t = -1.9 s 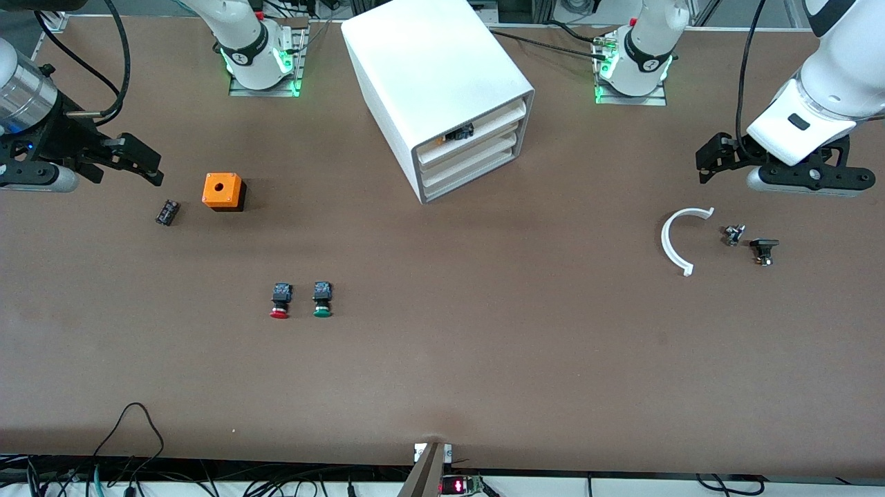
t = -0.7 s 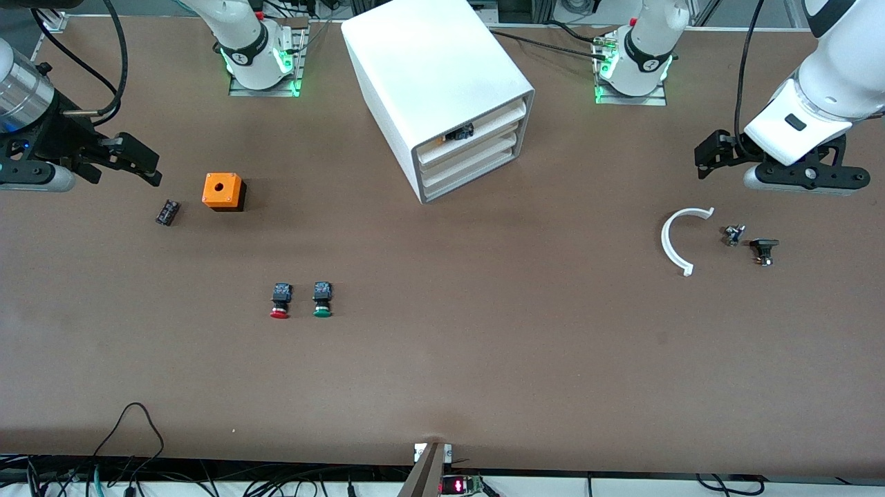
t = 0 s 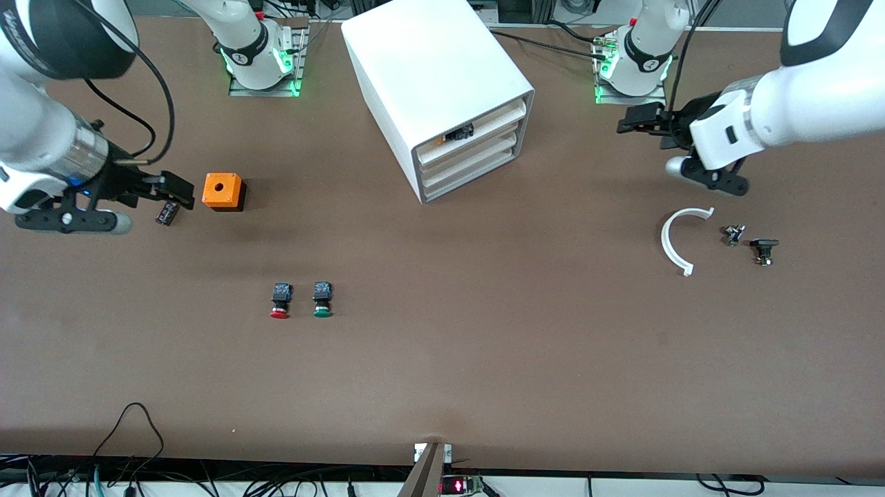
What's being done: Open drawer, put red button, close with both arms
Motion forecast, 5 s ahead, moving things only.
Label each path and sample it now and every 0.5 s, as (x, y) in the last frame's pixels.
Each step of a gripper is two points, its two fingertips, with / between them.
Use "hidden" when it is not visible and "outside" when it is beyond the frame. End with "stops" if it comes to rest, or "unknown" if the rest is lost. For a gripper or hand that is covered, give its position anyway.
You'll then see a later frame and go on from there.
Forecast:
white drawer: (455, 119) (455, 119) (455, 119) (455, 119) (455, 119) (455, 119) (465, 137) (482, 168) (487, 175) stops
robot's left gripper: (618, 128)/(657, 143) (550, 145)/(573, 168) (511, 145)/(520, 164) (494, 140)/(495, 151) (488, 133)/(488, 142) (485, 133)/(485, 136) (494, 150)/(495, 153) (518, 188)/(519, 191) (521, 194)/(522, 198) (536, 194)/(541, 206) (577, 184)/(603, 200)
robot's right gripper: (139, 202)/(190, 204) (173, 234)/(221, 234) (201, 260)/(245, 260) (221, 275)/(263, 275) (237, 285)/(276, 286) (251, 293)/(288, 295) (262, 291)/(296, 293) (274, 292)/(289, 293) (273, 295)/(288, 296) (264, 294)/(280, 294) (268, 284)/(286, 287)

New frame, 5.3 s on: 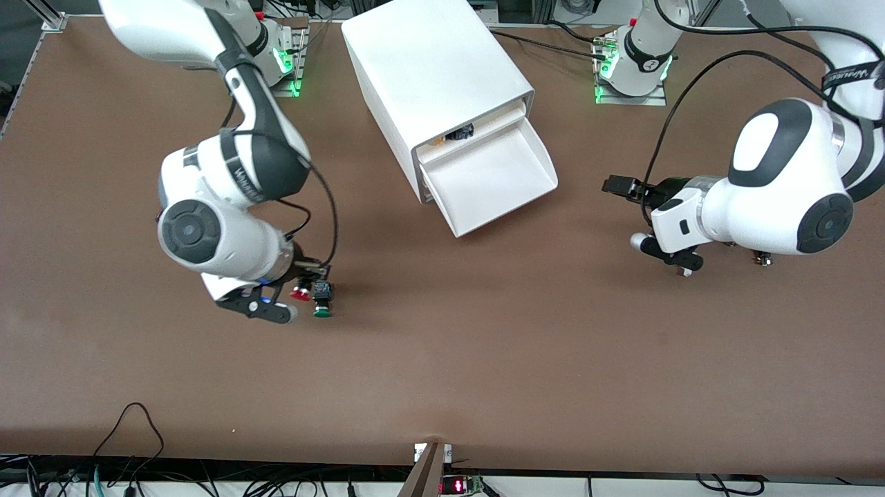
red push button: (303, 284) (368, 245) (434, 207) (485, 192) (494, 199) stops
robot's left gripper: (606, 186)/(642, 201) (646, 189)/(694, 205) (693, 203)/(747, 213) (703, 198)/(756, 205) (708, 201)/(762, 205) (708, 201)/(762, 205) (708, 201)/(762, 205) (708, 200)/(761, 204) (672, 210)/(718, 202) (595, 244)/(634, 229) (542, 253)/(577, 237)
robot's right gripper: (301, 267)/(319, 272) (366, 230)/(383, 240) (437, 193)/(451, 206) (493, 182)/(502, 195) (497, 189)/(506, 202) (497, 185)/(508, 202) (493, 181)/(513, 211) (436, 203)/(461, 236) (342, 239)/(373, 269) (242, 256)/(279, 275) (174, 243)/(220, 250)

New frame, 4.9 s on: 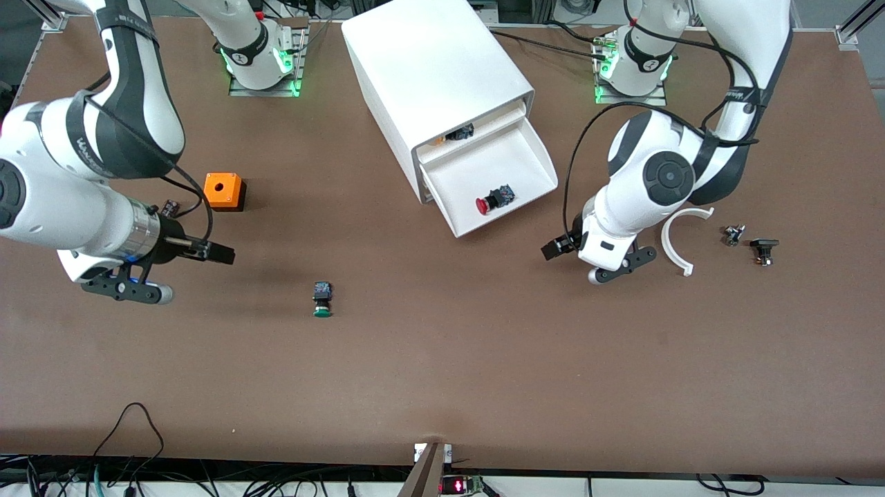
red push button: (495, 200) (495, 200) (487, 187) (481, 175) hidden hidden hidden (463, 145) stops
white drawer: (487, 175) (487, 175) (479, 162) (472, 149) (466, 138) (460, 127) (455, 119) stops
robot's left gripper: (549, 254)/(583, 238) (515, 239)/(549, 223) (498, 225)/(532, 209) (475, 199)/(509, 185) (462, 182)/(496, 170) (456, 173)/(491, 162) (456, 171)/(491, 160) (485, 190)/(523, 180) (554, 197)/(599, 195) (651, 195)/(701, 202) (706, 180)/(761, 185)
robot's right gripper: (186, 248)/(229, 257) (148, 218)/(197, 222) (119, 184)/(172, 186) (120, 182)/(173, 184) (117, 179)/(170, 182) (95, 170)/(149, 171) (88, 167)/(144, 168) stops

